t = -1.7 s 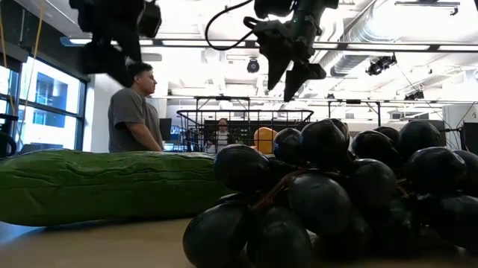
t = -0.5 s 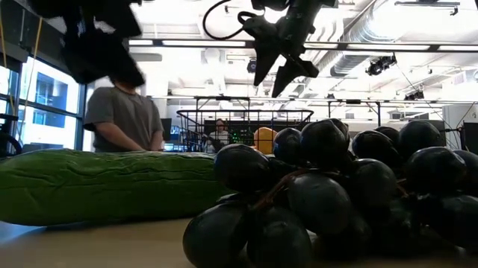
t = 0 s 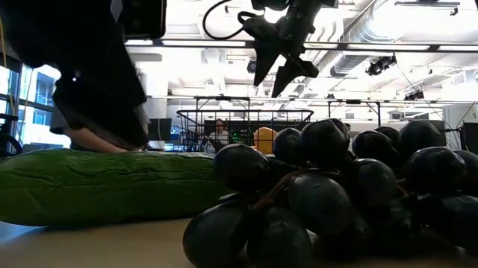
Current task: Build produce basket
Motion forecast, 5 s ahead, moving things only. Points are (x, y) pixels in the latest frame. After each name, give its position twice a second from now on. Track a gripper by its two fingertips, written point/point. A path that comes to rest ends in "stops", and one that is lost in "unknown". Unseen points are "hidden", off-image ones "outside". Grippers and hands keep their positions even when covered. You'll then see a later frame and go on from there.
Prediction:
green cucumber: (128, 186) (137, 183) (146, 180) (163, 160) (187, 130) (208, 90) (215, 73) (214, 78) (216, 93) (215, 117) (213, 143)
robot's left gripper: (146, 140)/(141, 102) (134, 198)/(123, 177) (136, 200)/(128, 192) (138, 189)/(133, 178) (159, 151)/(159, 144) (189, 102)/(193, 98) (204, 78)/(210, 73) (206, 85)/(212, 82) (207, 99)/(214, 96) (207, 122)/(215, 120) (208, 124)/(219, 121)
robot's right gripper: (257, 86)/(273, 96) (258, 86)/(273, 96) (258, 86)/(274, 96) (262, 87)/(277, 96) (269, 91)/(284, 98) (269, 71)/(284, 79) (271, 64)/(287, 72) (273, 68)/(289, 75) (278, 75)/(292, 81) (283, 79)/(296, 84) (293, 84)/(304, 88)

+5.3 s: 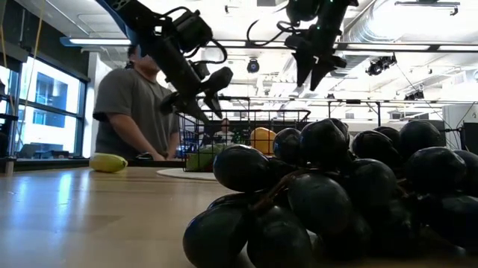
robot's left gripper: (210, 122)/(221, 118) (219, 97)/(229, 93) (201, 71)/(208, 69) (183, 66)/(188, 63) (170, 69)/(175, 66) (157, 74)/(161, 72) (151, 75)/(154, 74) stops
robot's right gripper: (299, 86)/(310, 90) (306, 85)/(319, 91) (299, 73)/(315, 82) (281, 60)/(297, 73) (266, 90)/(286, 101) (260, 127)/(282, 134) (260, 159)/(283, 161) (262, 169)/(281, 170) (272, 170)/(291, 171) (284, 170)/(311, 171) (290, 180)/(312, 180)

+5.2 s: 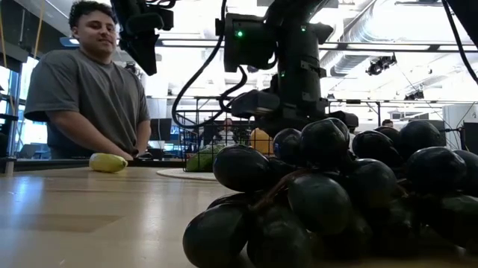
orange carrot: hidden (272, 143) (247, 94) (251, 91) (259, 112) hidden hidden hidden hidden hidden hidden
robot's left gripper: (152, 75)/(155, 74) (152, 75)/(155, 74) (146, 77)/(153, 75) (140, 78)/(150, 76) (138, 78)/(152, 75) (137, 79)/(152, 75) (126, 85)/(144, 81) (106, 96)/(127, 95) (82, 112)/(104, 114) (77, 128)/(104, 131) (88, 139)/(115, 138)
robot's right gripper: (295, 180)/(310, 180) (275, 144)/(282, 146) (240, 86)/(244, 89) (251, 93)/(255, 95) (259, 118)/(261, 119) (259, 140)/(261, 140) (259, 142)/(264, 143) (259, 128)/(267, 131) (260, 118)/(269, 121) (264, 107)/(271, 110) (264, 105)/(270, 108)

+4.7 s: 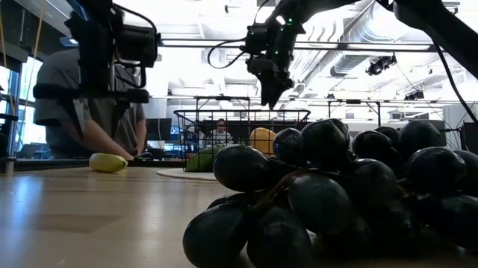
yellow corn cob: (108, 162) (108, 162) (106, 162) (104, 162) (108, 154) (133, 124) (161, 101) (181, 98) (202, 94) (206, 114) (207, 138)
robot's left gripper: (84, 138)/(112, 138) (87, 142)/(114, 141) (82, 160)/(109, 161) (82, 166)/(98, 169) (85, 159)/(96, 162) (107, 135)/(118, 136) (159, 99)/(166, 96) (189, 84)/(194, 79) (199, 100)/(206, 96) (203, 111)/(210, 109) (202, 113)/(214, 108)
robot's right gripper: (264, 105)/(271, 108) (264, 105)/(269, 108) (264, 105)/(269, 108) (265, 105)/(270, 108) (267, 94)/(274, 97) (273, 77)/(282, 82) (271, 71)/(282, 76) (273, 72)/(284, 75) (279, 76)/(289, 77) (282, 78)/(292, 79) (288, 79)/(296, 80)

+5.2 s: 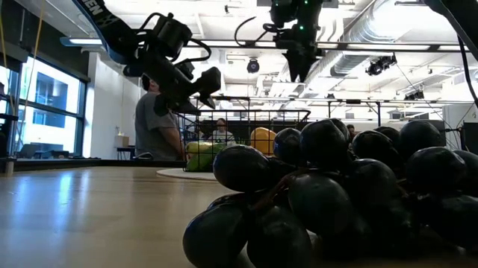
robot's left gripper: (201, 113)/(214, 107) (210, 84)/(222, 80) (187, 56)/(197, 52) (180, 62)/(188, 58) (182, 64)/(189, 58) (176, 70)/(184, 64) (166, 79)/(175, 72) stops
robot's right gripper: (293, 81)/(301, 81) (299, 70)/(307, 72) (301, 63)/(311, 68) (338, 61)/(348, 68) (443, 69)/(440, 79) outside outside outside outside outside outside

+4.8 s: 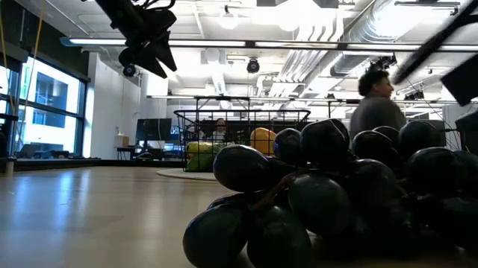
red chili pepper: hidden (427, 132) (301, 87) (265, 60) (242, 58) (237, 93) (231, 128) (228, 149) stops
robot's left gripper: (167, 77)/(175, 71) (168, 76)/(175, 72) (168, 76)/(174, 72) (168, 76)/(174, 73) (167, 77)/(174, 72) (165, 77)/(174, 73) (165, 77)/(174, 73) (166, 76)/(174, 72) (167, 76)/(174, 73) (174, 72)/(178, 66) (177, 66)/(180, 58)
robot's right gripper: outside (464, 141)/(460, 144) (309, 93)/(311, 96) (256, 58)/(257, 60) (252, 70)/(252, 69) (244, 108)/(243, 106) (242, 131)/(237, 125) (244, 124)/(241, 115) (263, 88)/(269, 86) (276, 68)/(289, 76) (312, 34)/(331, 51)

